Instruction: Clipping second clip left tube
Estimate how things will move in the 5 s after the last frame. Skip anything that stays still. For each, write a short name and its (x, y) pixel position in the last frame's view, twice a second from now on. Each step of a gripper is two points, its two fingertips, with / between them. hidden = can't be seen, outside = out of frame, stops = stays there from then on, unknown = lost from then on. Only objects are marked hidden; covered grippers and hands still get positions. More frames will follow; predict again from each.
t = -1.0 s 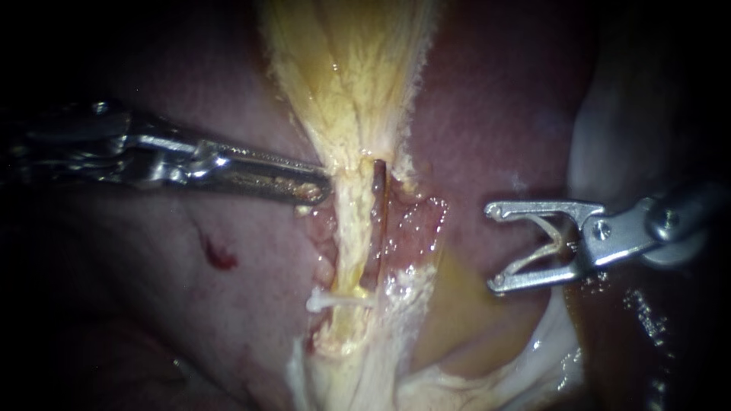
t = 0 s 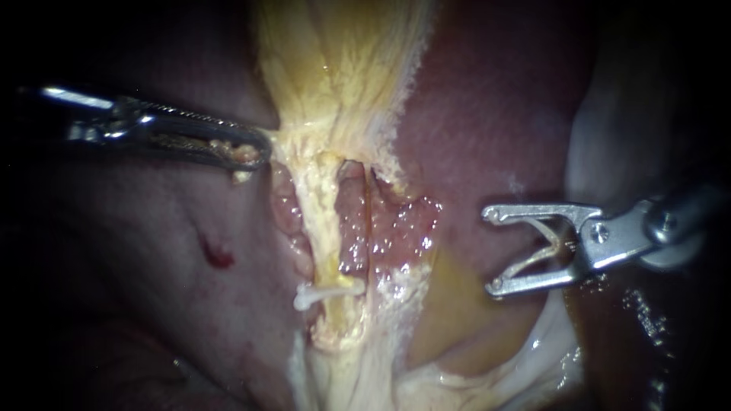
white surgical clip: (532, 249) (478, 258) (425, 267) (378, 275) (362, 281) (346, 287) (332, 296) (324, 312) (319, 332) (319, 346) (320, 346)
pale yellow tube: (326, 240) (326, 241) (326, 241) (325, 242) (322, 242) (320, 243) (317, 244) (314, 250) (312, 259) (312, 267) (313, 267)
right gripper: (483, 213)/(489, 289) (434, 225)/(437, 297) (385, 236)/(384, 305) (342, 247)/(340, 313) (324, 253)/(325, 319) (306, 259)/(310, 325) (289, 267)/(297, 334) (279, 285)/(290, 351) (273, 306)/(286, 373) (272, 323)/(287, 388) (272, 325)/(288, 387)

